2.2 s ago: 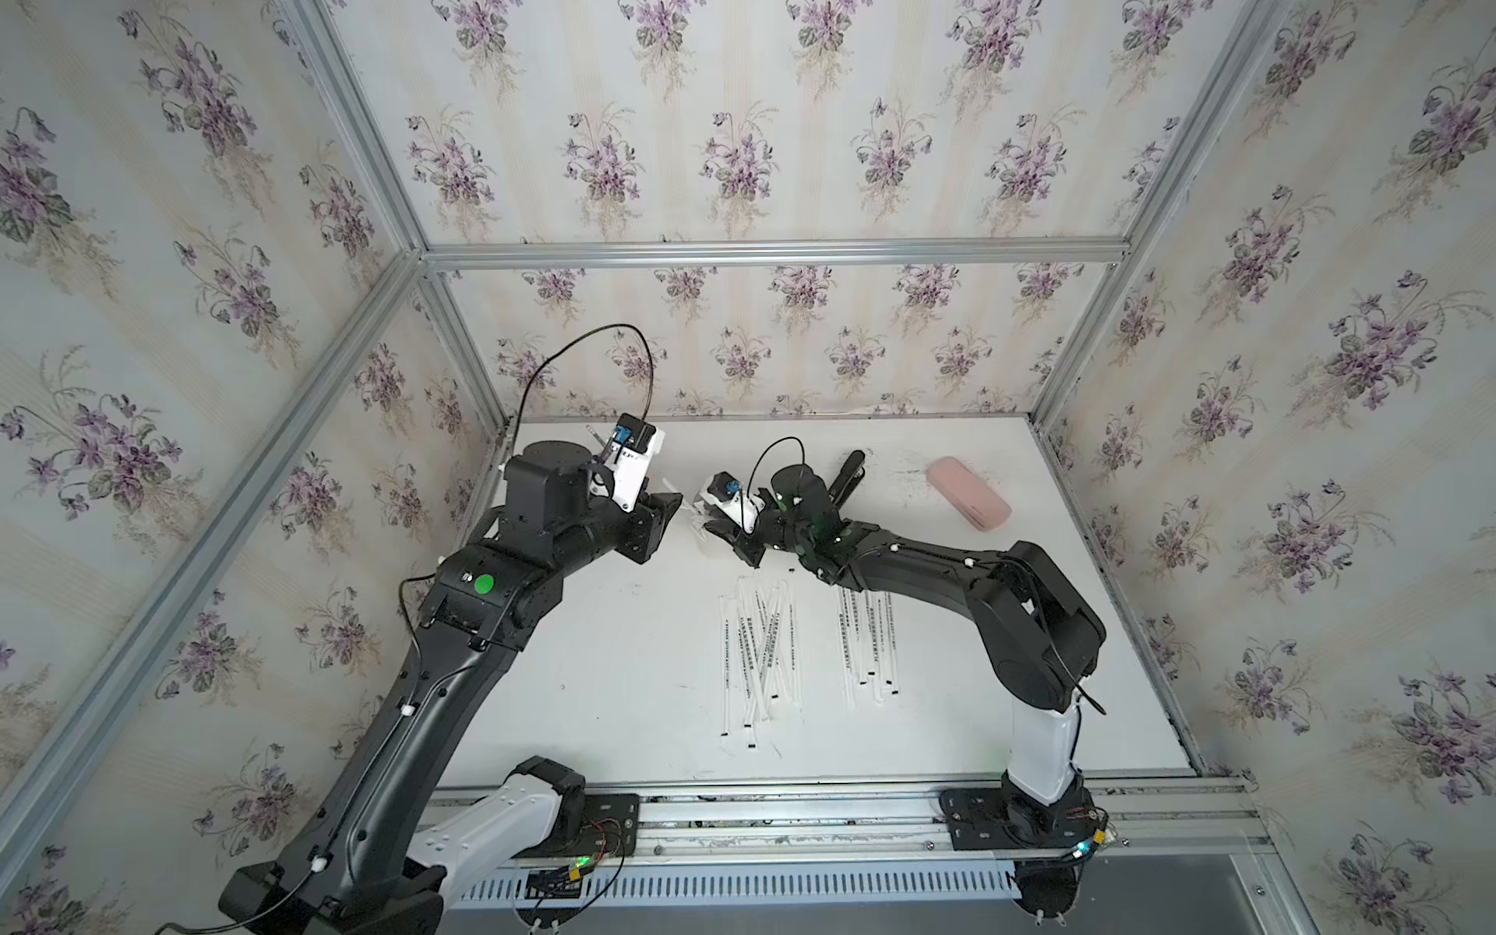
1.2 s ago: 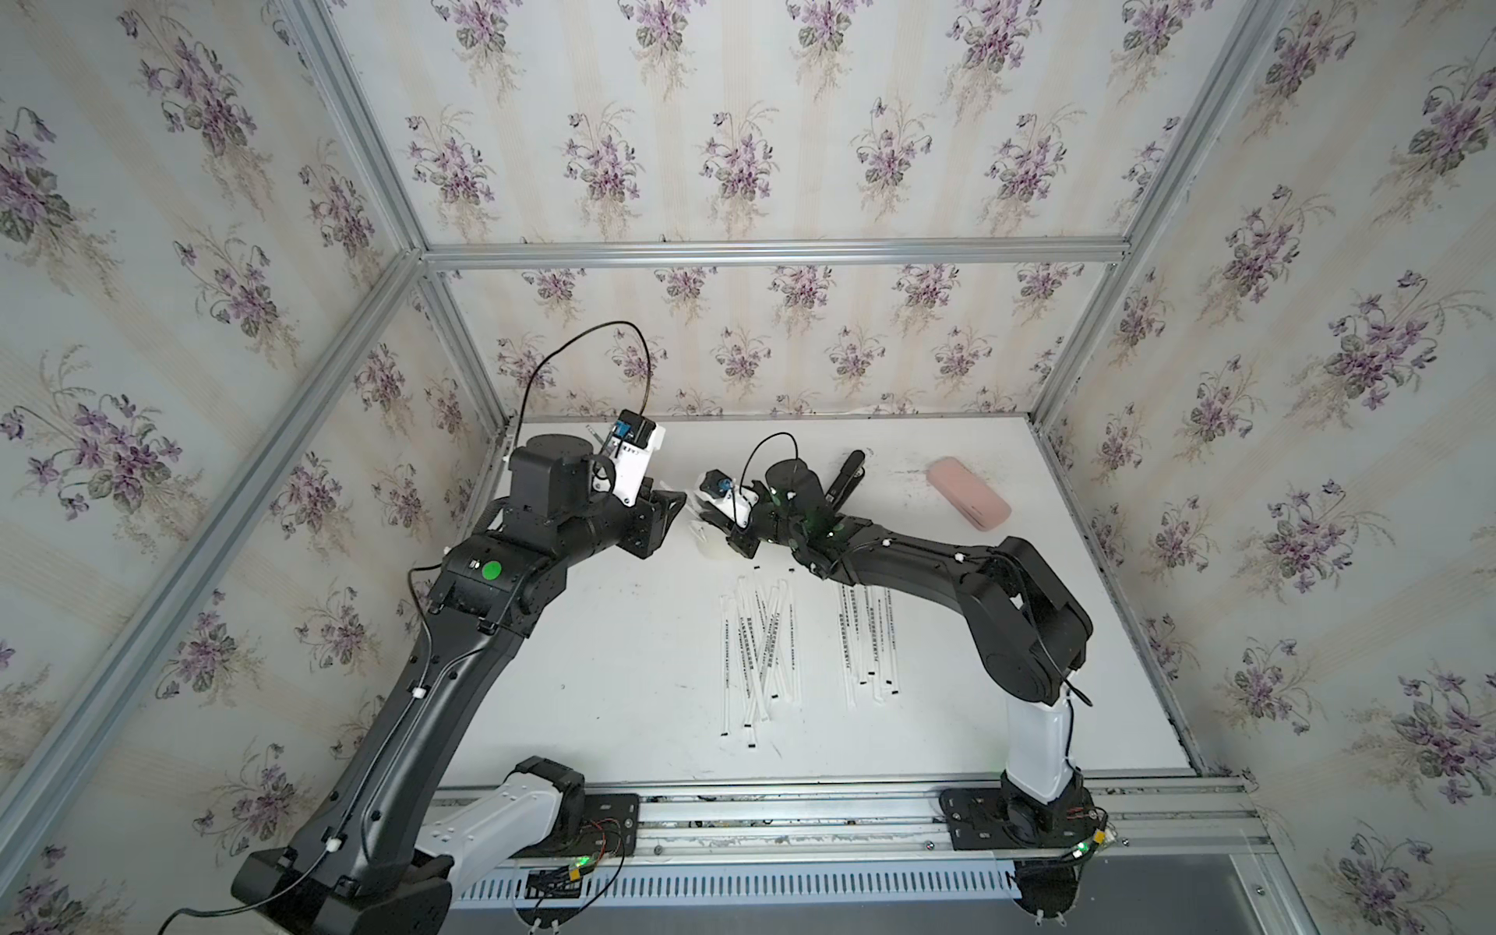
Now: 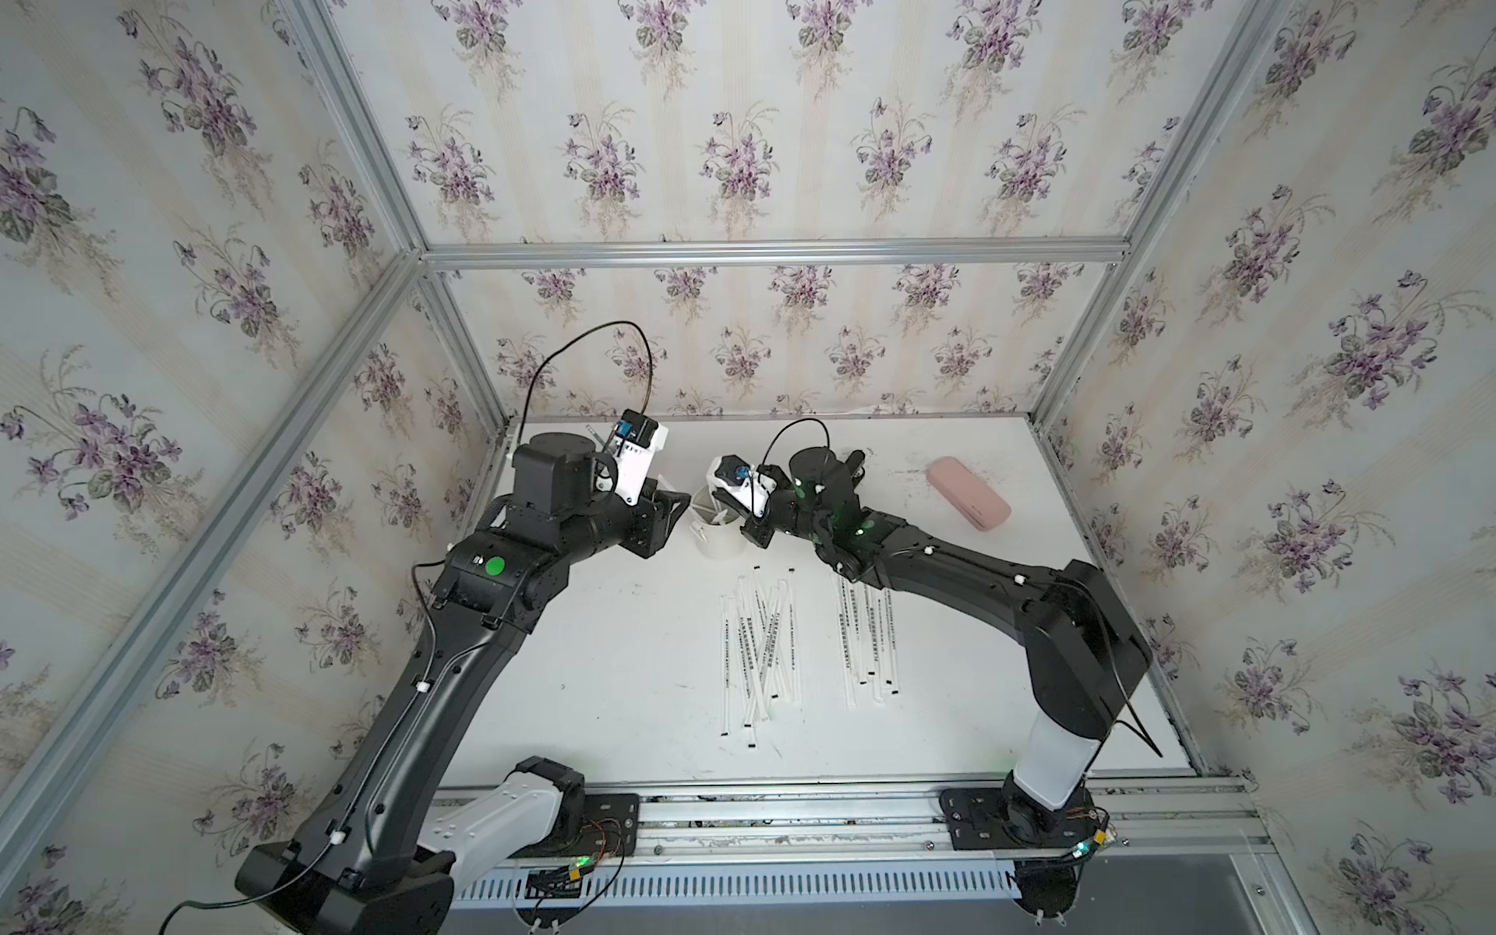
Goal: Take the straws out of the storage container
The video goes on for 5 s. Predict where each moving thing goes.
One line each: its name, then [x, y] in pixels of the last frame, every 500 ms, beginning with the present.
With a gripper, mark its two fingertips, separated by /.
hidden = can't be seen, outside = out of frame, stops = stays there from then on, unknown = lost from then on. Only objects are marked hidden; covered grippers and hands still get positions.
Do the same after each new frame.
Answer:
white paper-wrapped straw: [715, 512] [744, 452] [857, 490] [881, 567] [877, 624] [874, 636] stops
robot's left gripper: [659, 486]/[687, 499] [656, 485]/[684, 498] [655, 484]/[683, 497] [668, 486]/[696, 499] [674, 488]/[701, 501] [675, 489]/[702, 502] [676, 509]/[702, 524] [676, 521]/[698, 525] [693, 520]/[716, 529] [704, 503]/[724, 513] [699, 524]/[719, 535]
robot's right gripper: [715, 493]/[716, 492] [743, 448]/[743, 447] [862, 462]/[863, 462] [890, 571]/[891, 571] [881, 589]/[882, 589] [875, 584]/[882, 585] [871, 552]/[877, 553] [844, 553]/[848, 553] stops

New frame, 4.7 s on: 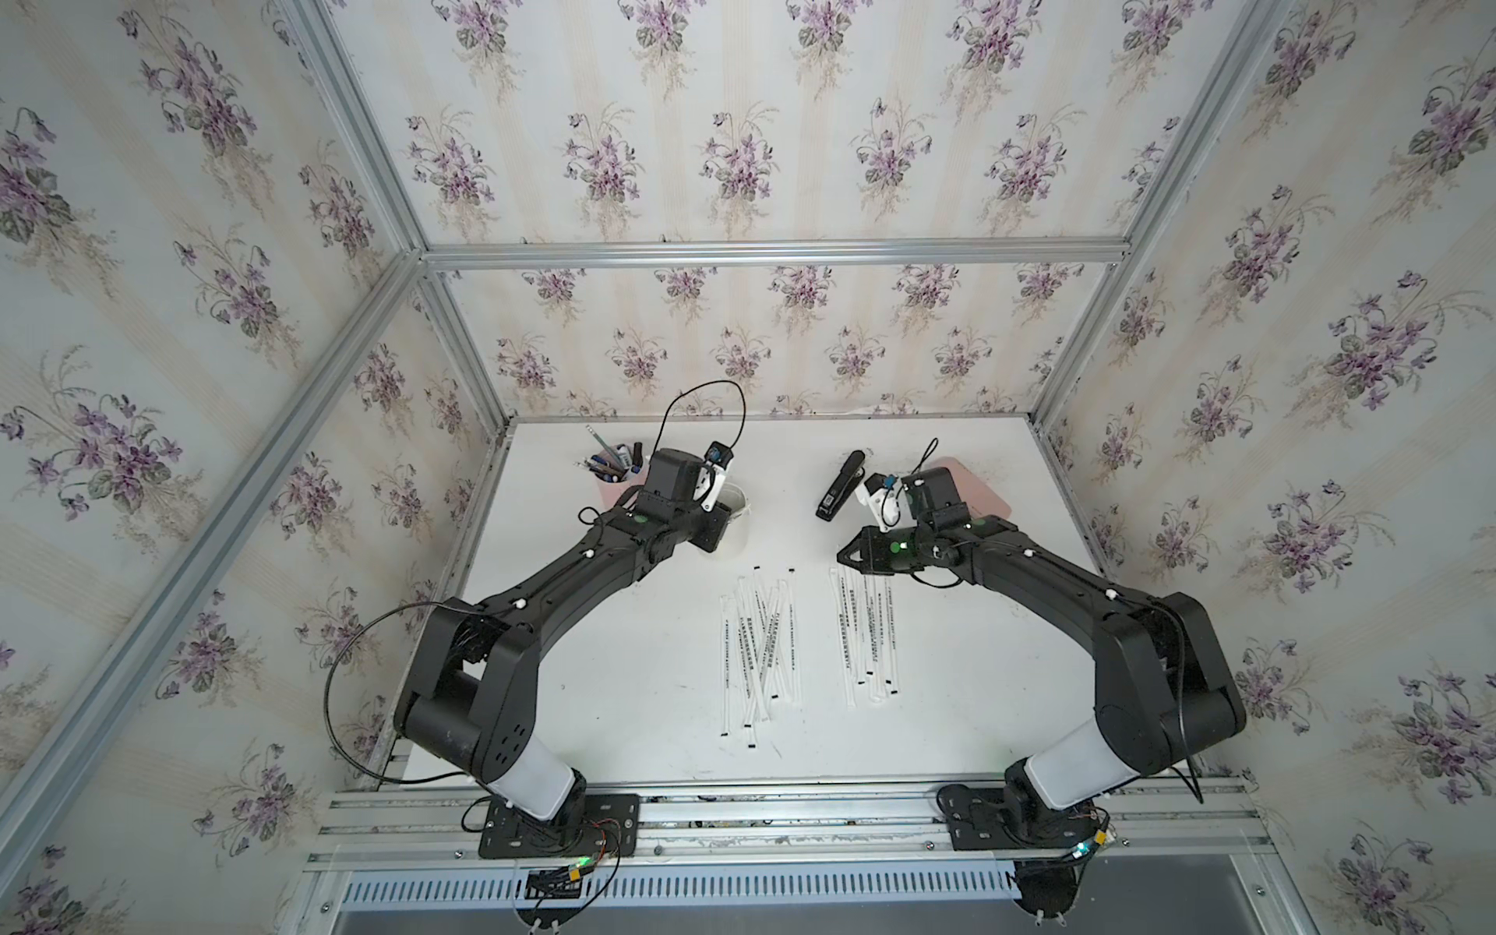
white paper-wrapped straw: hidden hidden hidden hidden hidden hidden hidden hidden hidden [729, 554] [759, 620]
robot's left gripper: [707, 505]/[727, 516] [708, 517]/[728, 528] [733, 519]/[741, 525] [736, 518]/[738, 520] [731, 510]/[731, 510] [713, 509]/[730, 521] [728, 499]/[745, 512] [734, 493]/[735, 493] [720, 465]/[720, 465] [719, 517]/[719, 517] [758, 609]/[758, 609]

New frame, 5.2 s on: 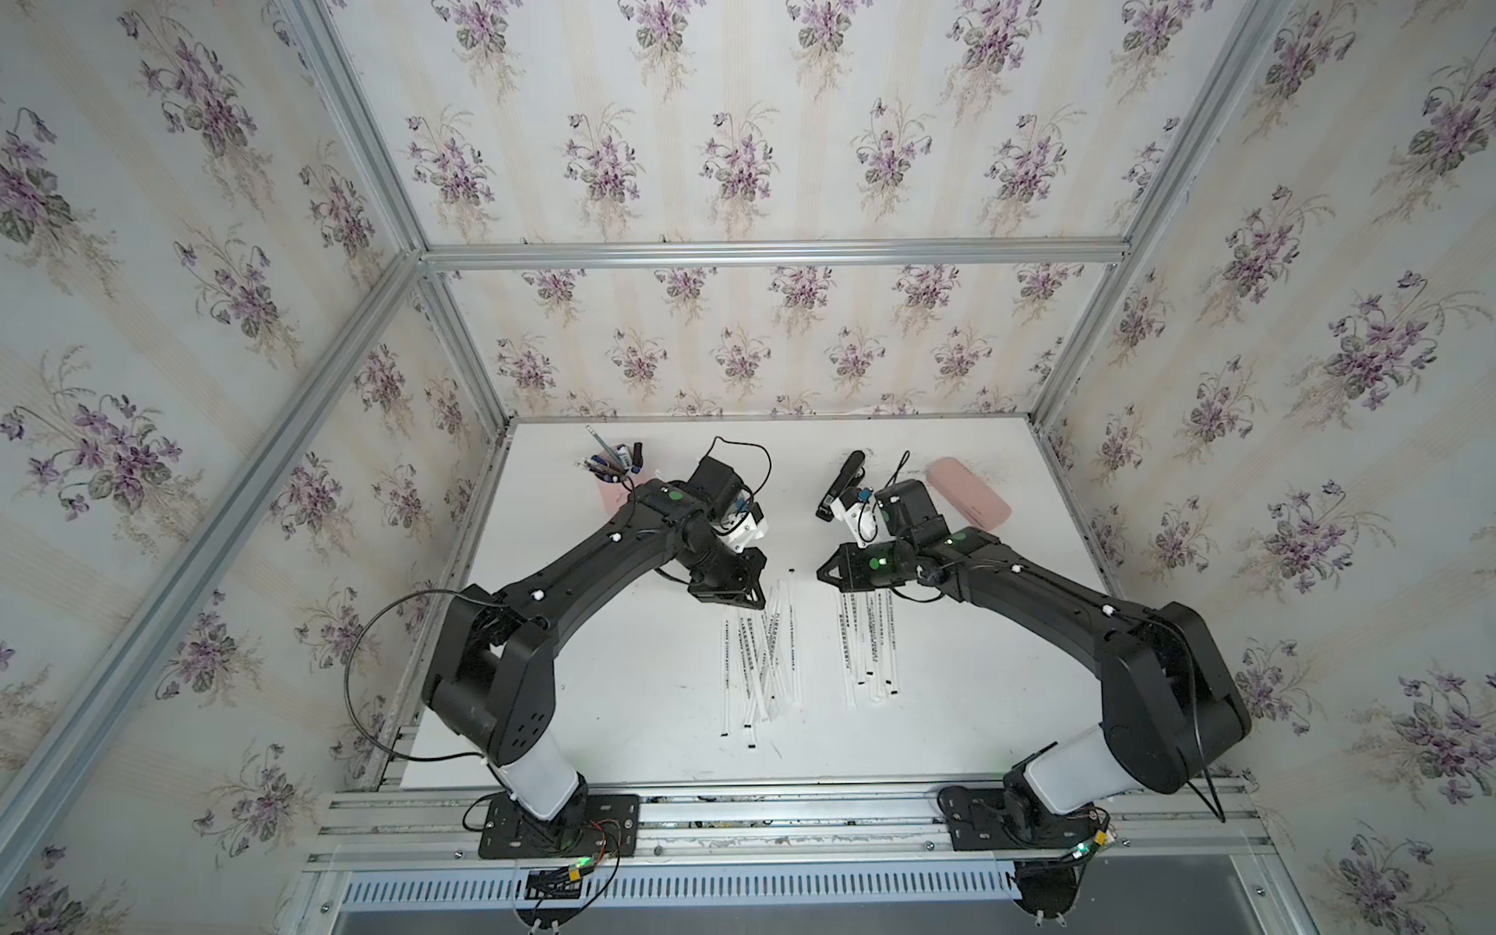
white paper-wrapped straw: hidden hidden hidden [734, 517] [734, 517] [734, 517] [734, 517] [734, 517] [734, 515] [736, 504] [739, 485]
robot's left gripper: [762, 605]/[763, 605] [753, 600]/[759, 600] [750, 598]/[758, 598] [708, 498]/[729, 509] [625, 494]/[659, 507] stops
robot's right gripper: [819, 574]/[821, 574] [819, 576]/[821, 576] [817, 577]/[819, 577] [750, 573]/[757, 567] [725, 518]/[738, 511] [733, 527]/[746, 521] [731, 512]/[744, 508] [739, 504]/[749, 501] [737, 511]/[752, 507] [746, 492]/[746, 492] [739, 473]/[740, 473]

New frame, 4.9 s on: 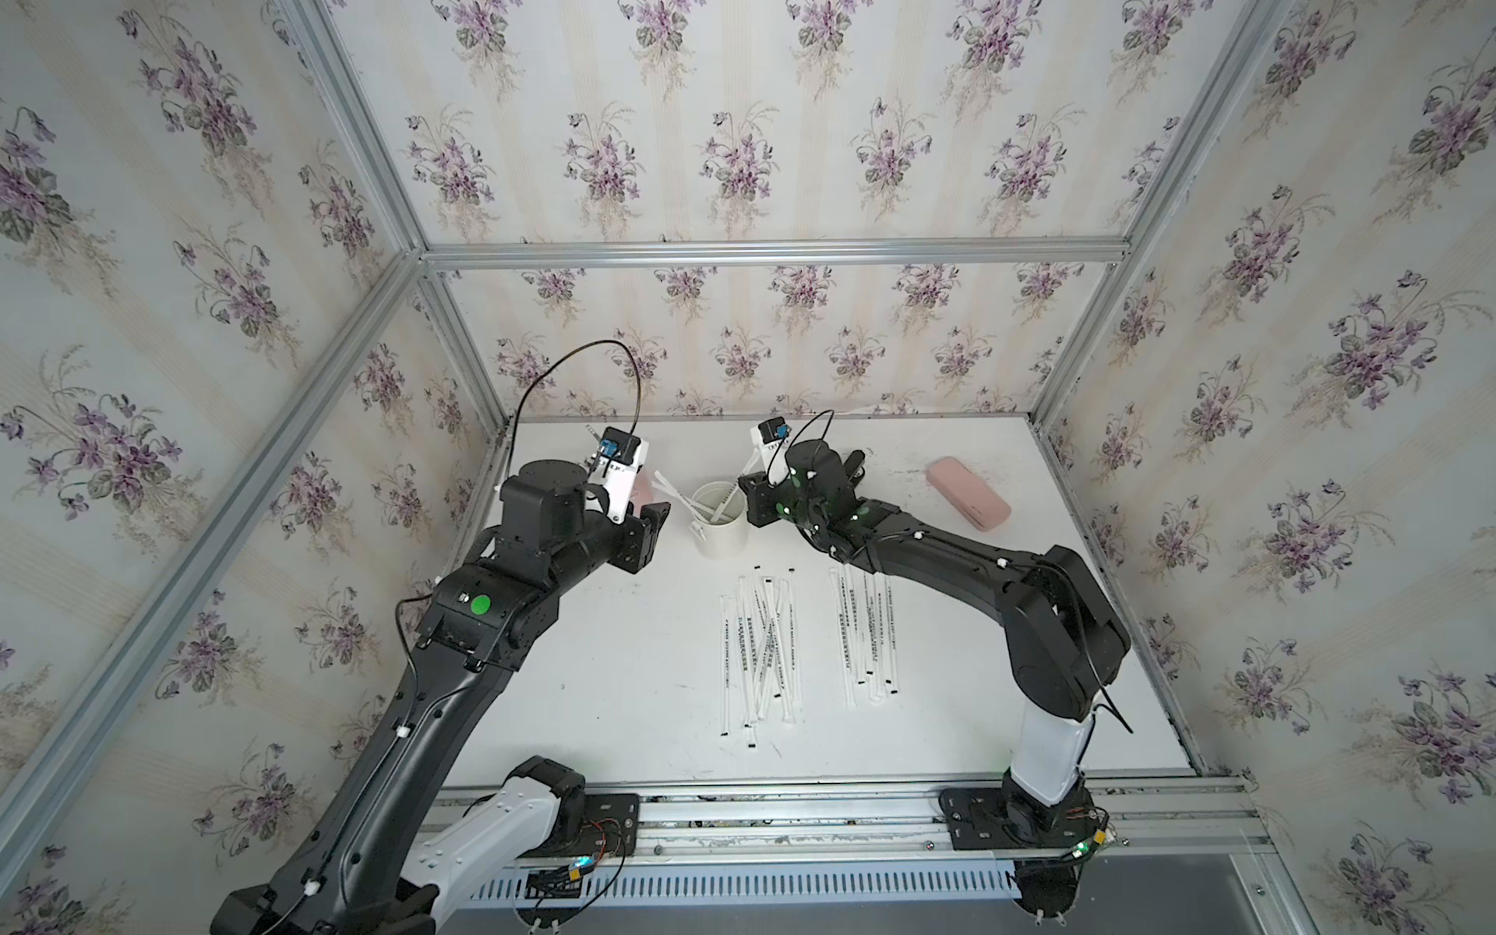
white paper-wrapped straw: [736, 493] [748, 453] [879, 496] [881, 601] [871, 620] stops
robot's left gripper: [631, 493]/[666, 507] [629, 492]/[665, 507] [649, 496]/[682, 512] [661, 498]/[693, 513] [655, 498]/[688, 513] [656, 498]/[689, 512] [654, 524]/[685, 524] [670, 505]/[689, 504] [679, 504]/[684, 504] stops
robot's right gripper: [741, 480]/[742, 480] [758, 439]/[759, 438] [889, 474]/[889, 474] [890, 569]/[891, 569] [878, 587]/[880, 587] [871, 579]/[880, 579] [836, 554]/[838, 554] [828, 563]/[830, 563] stops

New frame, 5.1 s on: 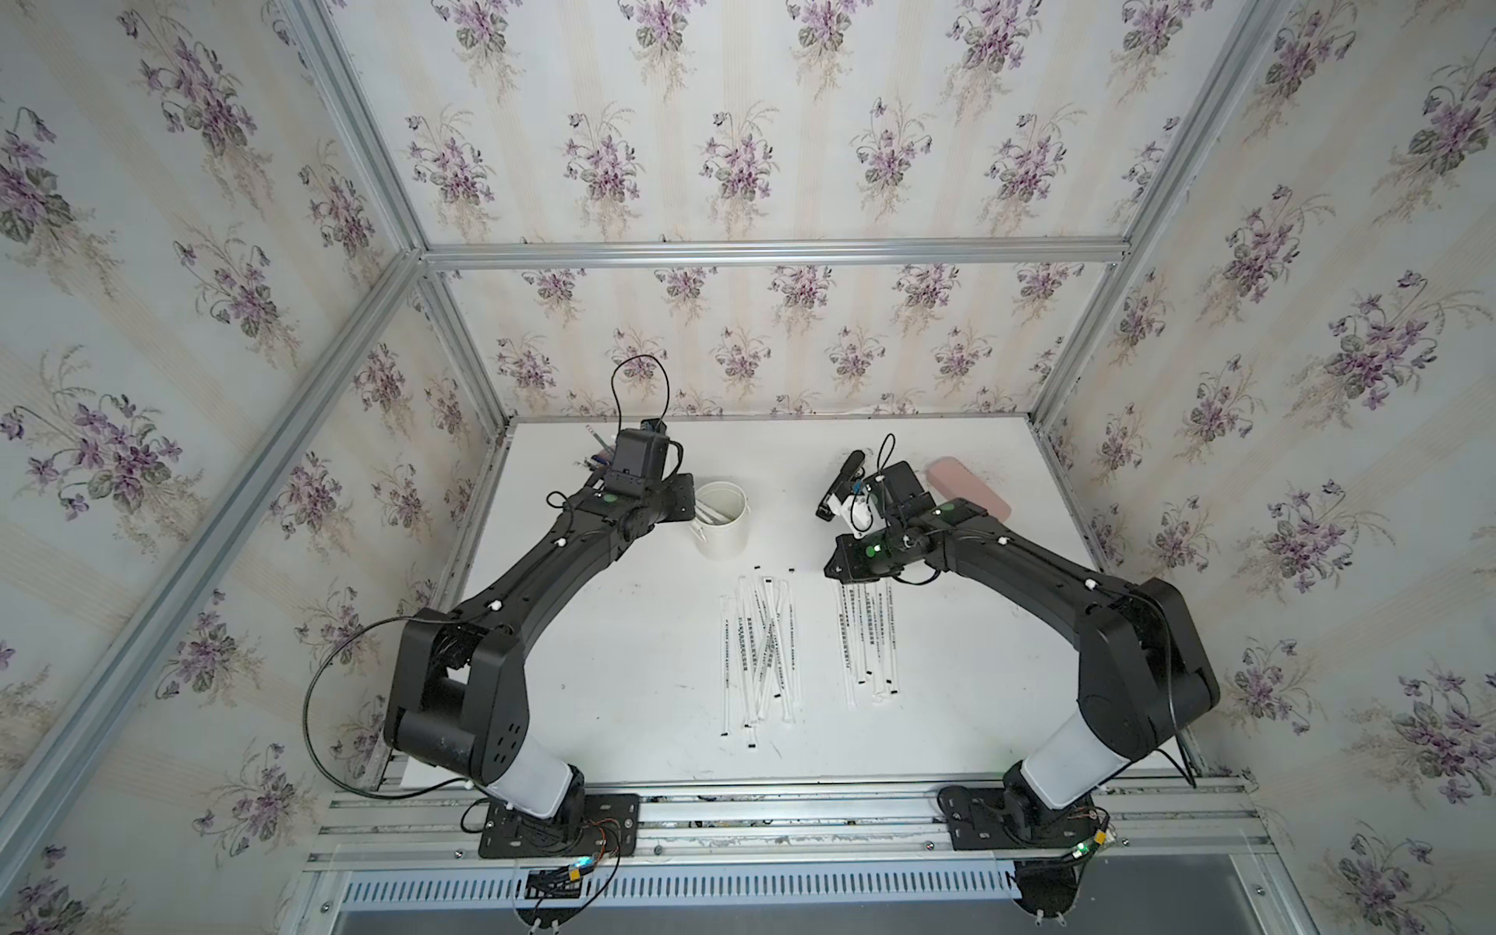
white paper-wrapped straw: [692, 505] [692, 505] [692, 505] [691, 503] [693, 496] [718, 530] [762, 626] [768, 638] stops
robot's left gripper: [681, 493]/[681, 493] [671, 505]/[690, 503] [686, 498]/[687, 498] [688, 490]/[688, 490] [682, 467]/[682, 467] [717, 522]/[717, 522] [756, 589]/[756, 589] [759, 597]/[759, 597] [752, 600]/[760, 600] [715, 500]/[730, 505] [605, 476]/[636, 479]
robot's right gripper: [827, 572]/[828, 572] [828, 574]/[828, 574] [825, 582]/[825, 582] [823, 583]/[824, 583] [821, 577]/[822, 577] [820, 580]/[821, 580] [819, 586]/[820, 586] [818, 586]/[819, 586] [816, 580]/[817, 580] [764, 550]/[767, 549] [693, 497]/[702, 488]

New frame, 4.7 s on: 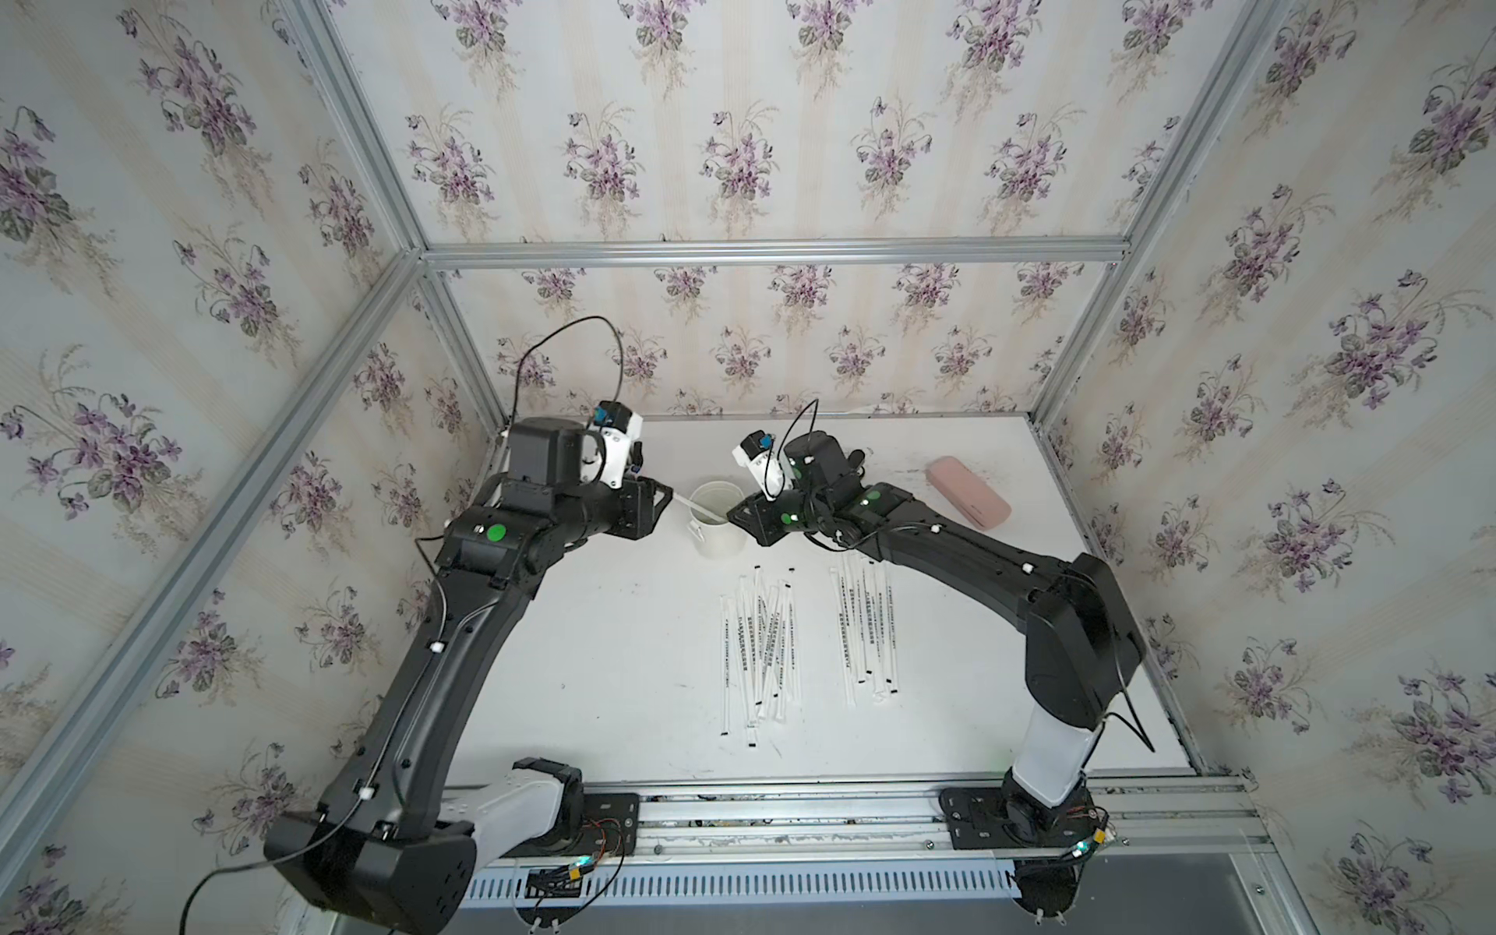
white paper-wrapped straw: [692, 505] [692, 505] [692, 503] [698, 489] [774, 473] [825, 536] [865, 619] stops
robot's left gripper: [642, 488]/[670, 493] [603, 476]/[634, 478] [611, 477]/[642, 479] [612, 476]/[644, 478] [597, 475]/[631, 477] [606, 475]/[639, 477] [607, 475]/[640, 476] [603, 513]/[634, 510] [581, 541]/[612, 544] [580, 541]/[612, 545] [592, 545]/[626, 550]
robot's right gripper: [729, 516]/[736, 512] [682, 501]/[691, 489] [675, 504]/[680, 496] [682, 481]/[683, 480] [748, 423]/[750, 422] [842, 567]/[843, 567] [851, 589]/[859, 589] [877, 547]/[887, 548] [971, 552]/[987, 555] [961, 536]/[977, 537] [959, 538]/[985, 539]

